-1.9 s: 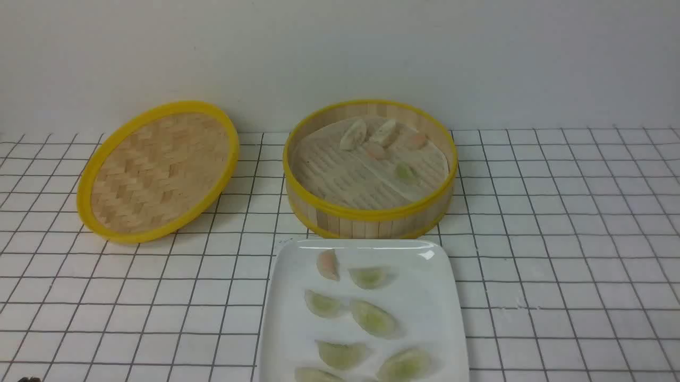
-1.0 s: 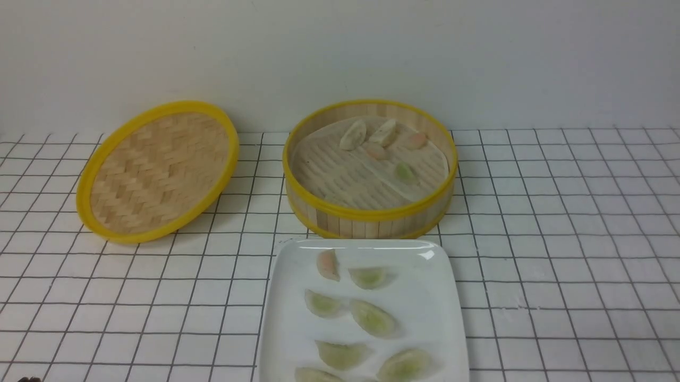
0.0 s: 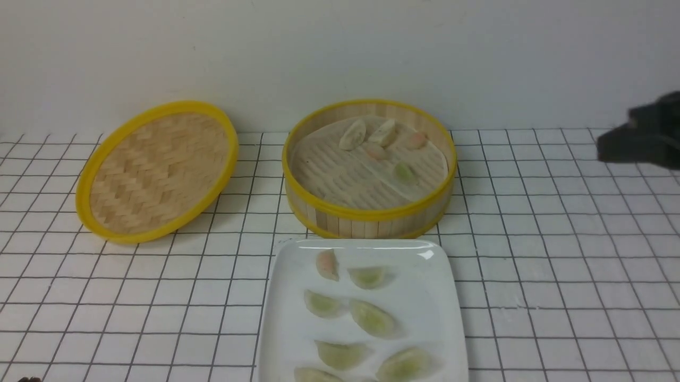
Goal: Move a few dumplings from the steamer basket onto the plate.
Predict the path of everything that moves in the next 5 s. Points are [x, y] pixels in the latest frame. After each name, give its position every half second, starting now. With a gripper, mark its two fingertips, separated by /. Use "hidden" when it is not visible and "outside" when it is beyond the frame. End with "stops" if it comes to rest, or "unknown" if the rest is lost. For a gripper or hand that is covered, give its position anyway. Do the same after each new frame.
green dumpling: [406, 173] [406, 173] [406, 173] hidden [444, 205] [422, 266] [407, 307] stops
pink dumpling: [416, 140] hidden hidden hidden [416, 140] hidden hidden hidden hidden hidden [396, 152]
robot's right gripper: [608, 148]/[608, 148] [446, 116]/[446, 116] [394, 150]/[417, 146] [398, 173]/[411, 170] [419, 132]/[432, 130] [390, 286]/[410, 279] [389, 145]/[423, 128] [394, 144]/[419, 127] [395, 150]/[415, 138] [381, 126]/[399, 115] [387, 155]/[401, 147]

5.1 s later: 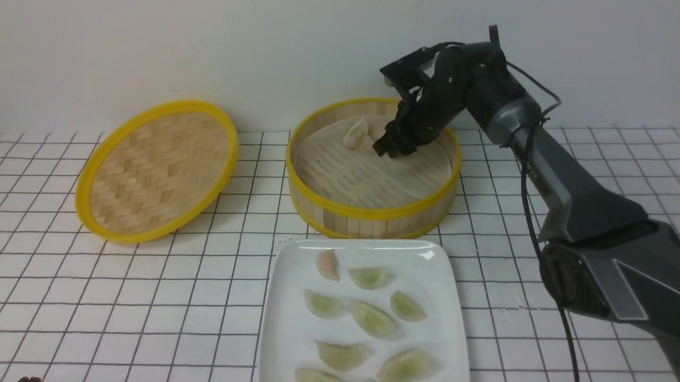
pink dumpling: [396, 152] [421, 116] [386, 301] [392, 304] stops
white dumpling: [385, 133] [387, 132] hidden [387, 132] [385, 132] hidden hidden hidden hidden [423, 291] [423, 291]
robot's right gripper: [392, 150]/[401, 145] [402, 112]/[416, 108] [375, 263]/[403, 250] [370, 113]/[404, 96] [383, 126]/[411, 115] [374, 138]/[397, 131] [384, 87]/[401, 82] [417, 138]/[438, 134] [396, 252]/[428, 241] [483, 148]/[489, 146] outside

